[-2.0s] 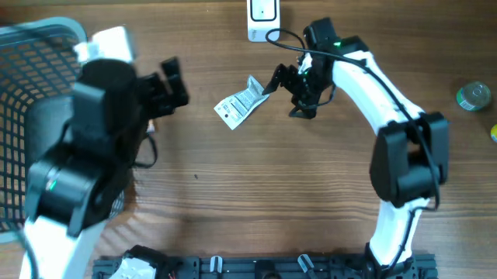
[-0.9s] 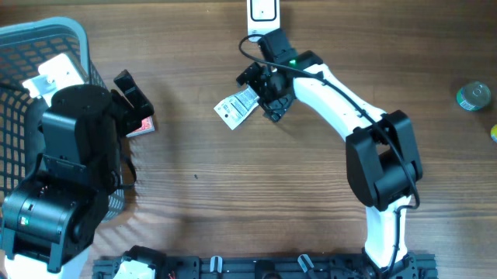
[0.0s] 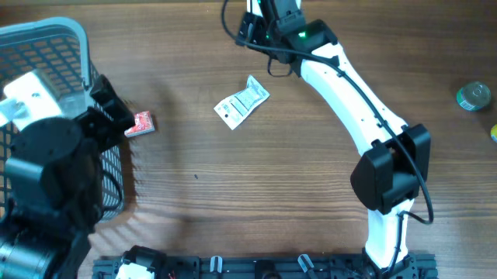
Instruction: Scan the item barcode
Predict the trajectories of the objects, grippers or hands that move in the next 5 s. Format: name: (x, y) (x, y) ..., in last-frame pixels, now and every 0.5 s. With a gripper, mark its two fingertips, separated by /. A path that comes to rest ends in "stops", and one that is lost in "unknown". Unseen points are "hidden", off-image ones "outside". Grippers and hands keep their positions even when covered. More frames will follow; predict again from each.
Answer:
robot's right gripper: (245, 37)/(280, 51) (234, 78)/(262, 101) (236, 83)/(259, 108) (236, 94)/(257, 116) (239, 102)/(252, 114) (240, 102)/(250, 111) (240, 102)/(250, 111) (240, 103)/(251, 110) (240, 102)/(251, 109) (240, 95)/(246, 99) (226, 87)/(258, 101)

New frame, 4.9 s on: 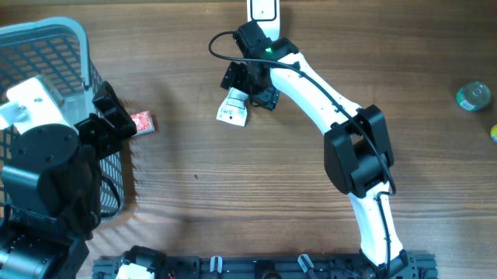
robot's right gripper: (227, 88)/(258, 103) (223, 82)/(253, 97) (226, 90)/(256, 105) (228, 85)/(255, 99) (251, 106)/(282, 117) (212, 80)/(246, 91) (225, 81)/(257, 97) (229, 91)/(260, 106) (229, 91)/(261, 104) (230, 94)/(261, 107) (238, 99)/(256, 106)

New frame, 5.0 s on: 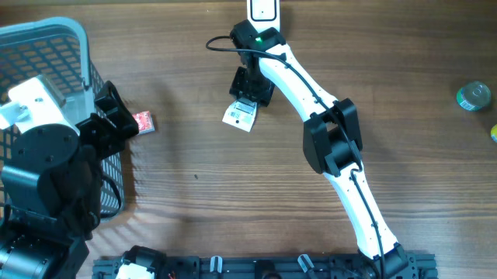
white barcode pouch: (245, 104) (248, 105) (248, 105) (250, 104) (255, 102) (256, 101) (255, 104) (252, 91) (253, 92) (252, 62) (250, 32)
robot's right gripper: (238, 99)/(256, 106) (244, 103)/(256, 106) (244, 104)/(256, 107) (245, 104)/(257, 107) (249, 101)/(261, 104) (250, 100)/(263, 103) (249, 102)/(261, 106) (246, 85)/(260, 90) (247, 84)/(260, 88) (244, 51)/(258, 52) (244, 24)/(258, 22)

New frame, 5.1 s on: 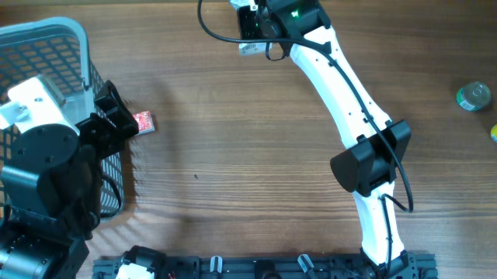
white barcode pouch: (250, 28) (250, 14) hidden (238, 8) (242, 9) (245, 9) (250, 7) (255, 5) (258, 3) stops
robot's left gripper: (55, 110)/(110, 84) (55, 110)/(110, 84) (55, 110)/(110, 83) (54, 113)/(110, 87) (55, 116)/(111, 91) (53, 121)/(111, 96) (55, 126)/(112, 102) (53, 131)/(111, 107) (53, 133)/(111, 109) (49, 137)/(107, 113) (49, 137)/(107, 113)
robot's right gripper: (244, 22)/(258, 20) outside outside (224, 1)/outside outside (246, 6)/outside outside outside outside stops

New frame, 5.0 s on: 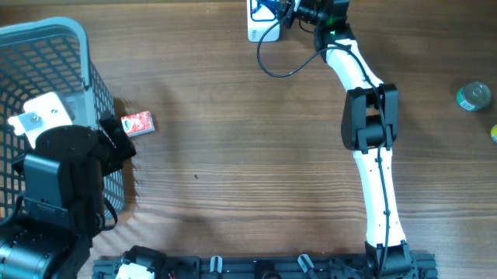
white barcode pouch: (259, 3) (255, 4) (291, 5) (319, 9) (328, 16) (345, 17) (406, 31) (452, 65) (455, 89) (453, 113) (454, 120)
robot's right gripper: (258, 0)/outside (259, 2)/outside outside (329, 2)/(332, 4) (327, 15)/(331, 17) (338, 11)/(347, 12) (409, 15)/(423, 17) (453, 58)/(467, 63) (456, 87)/(469, 93) (444, 107)/(456, 113) (459, 113)/(470, 123)

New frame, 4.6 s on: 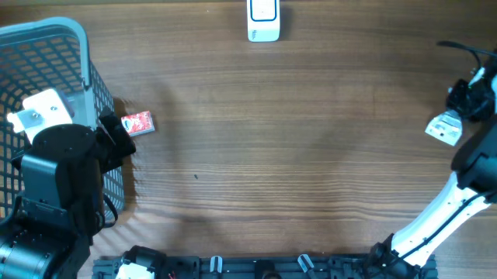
robot's left gripper: (48, 133)/(107, 109) (48, 133)/(107, 109) (48, 134)/(107, 110) (85, 124)/(140, 108) (170, 100)/(213, 81) (198, 123)/(229, 98) (195, 146)/(208, 114) (155, 149)/(158, 116) (151, 150)/(154, 118) (140, 149)/(141, 118) (139, 145)/(139, 129)
robot's right gripper: (451, 111)/(462, 118) (453, 107)/(474, 126) (441, 101)/(467, 125) (413, 50)/(445, 68) (383, 52)/(416, 66) (382, 57)/(414, 72) (381, 61)/(413, 76) (380, 63)/(413, 79) stops

